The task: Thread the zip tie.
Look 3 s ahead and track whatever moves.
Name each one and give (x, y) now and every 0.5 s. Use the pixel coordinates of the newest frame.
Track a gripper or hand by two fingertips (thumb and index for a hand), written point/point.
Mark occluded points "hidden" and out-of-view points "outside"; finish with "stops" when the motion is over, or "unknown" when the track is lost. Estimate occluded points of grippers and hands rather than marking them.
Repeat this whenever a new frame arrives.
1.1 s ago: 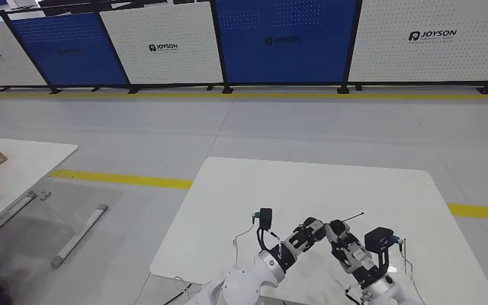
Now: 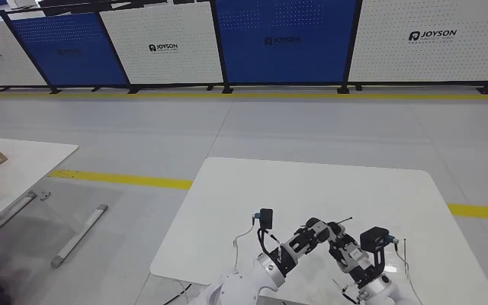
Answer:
black zip tie: (327, 224) (326, 227) (325, 229) (320, 227) (309, 221) (300, 224) (300, 224)
robot's left gripper: (326, 221)/(326, 221) (329, 223)/(329, 223) (330, 224)/(330, 224) (326, 222)/(326, 221) (311, 215)/(311, 215) (302, 218)/(302, 218) (302, 218)/(302, 218)
robot's right gripper: (324, 224)/(324, 223) (325, 225)/(325, 225) (324, 225)/(324, 225) (323, 225)/(325, 224) (363, 231)/(391, 226) (428, 234)/(445, 238) (427, 234)/(445, 238)

